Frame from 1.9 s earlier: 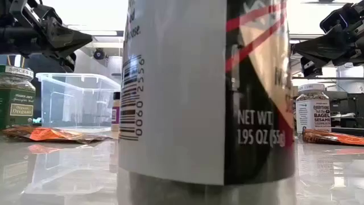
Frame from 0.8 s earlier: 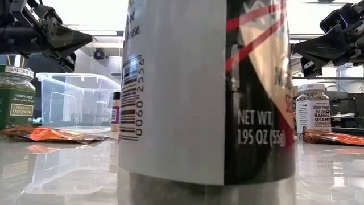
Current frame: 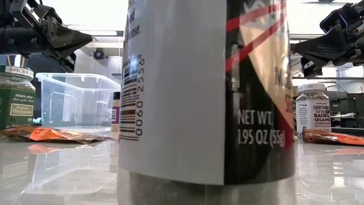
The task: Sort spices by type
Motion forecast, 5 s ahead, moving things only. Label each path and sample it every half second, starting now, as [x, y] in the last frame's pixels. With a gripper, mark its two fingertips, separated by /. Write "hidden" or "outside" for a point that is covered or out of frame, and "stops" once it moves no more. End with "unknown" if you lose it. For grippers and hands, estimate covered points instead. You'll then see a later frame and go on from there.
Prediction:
robot's right gripper: [292, 49]/[292, 49] [286, 51]/[286, 51] [294, 4]/[294, 4] [287, 1]/[285, 10] [314, 51]/[330, 55] [303, 71]/[327, 73] [300, 95]/[324, 97] [303, 112]/[329, 113] [309, 120]/[329, 121] [260, 55]/[276, 65] outside/[199, 11]

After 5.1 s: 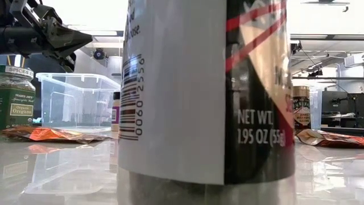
robot's right gripper: outside/[197, 2] outside outside outside [233, 12]/[241, 21] [267, 76]/[278, 78] [273, 101]/[282, 101] [269, 112]/[277, 113] [267, 115]/[278, 116] [268, 105]/[279, 106] [262, 70]/[272, 71]

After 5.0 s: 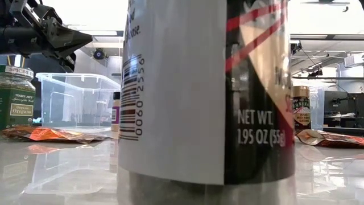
robot's left gripper: [92, 38]/[92, 38] [92, 34]/[92, 34] [95, 26]/[95, 26] [92, 4]/[92, 3] outside outside outside [143, 3]/outside outside outside [205, 13]/outside
robot's right gripper: [262, 70]/[272, 71] [228, 23]/[236, 33] outside/[201, 2] outside outside outside outside outside outside outside outside

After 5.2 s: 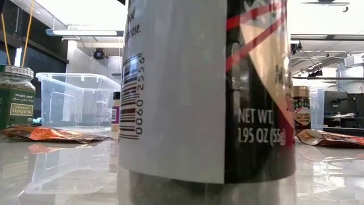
robot's left gripper: [207, 38]/[144, 11] [216, 51]/[149, 20] [206, 73]/[150, 56] [193, 71]/[162, 62] [188, 16]/[182, 3] outside outside outside outside outside outside

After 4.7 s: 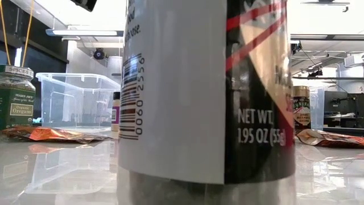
red spice bottle with black cap: hidden hidden hidden hidden hidden [113, 50] [96, 82] [99, 93] [98, 99] [96, 104] [94, 109]
robot's left gripper: outside outside [163, 51]/[173, 38] [142, 50]/[150, 45] [139, 40]/[146, 37] [107, 45]/[115, 45] [88, 80]/[98, 81] [94, 90]/[103, 89] [93, 95]/[102, 95] [91, 100]/[101, 100] [90, 100]/[102, 101]
robot's right gripper: outside outside outside outside outside outside outside/[255, 2] outside/[248, 5] stops

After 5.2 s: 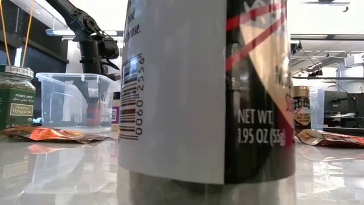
robot's left gripper: [89, 100]/[102, 101] [93, 91]/[108, 91] [119, 56]/[132, 50] [157, 9]/outside outside outside outside outside outside outside outside
robot's right gripper: outside/[245, 3] outside/[245, 3] outside/[244, 2] outside/[242, 1] outside outside outside outside stops

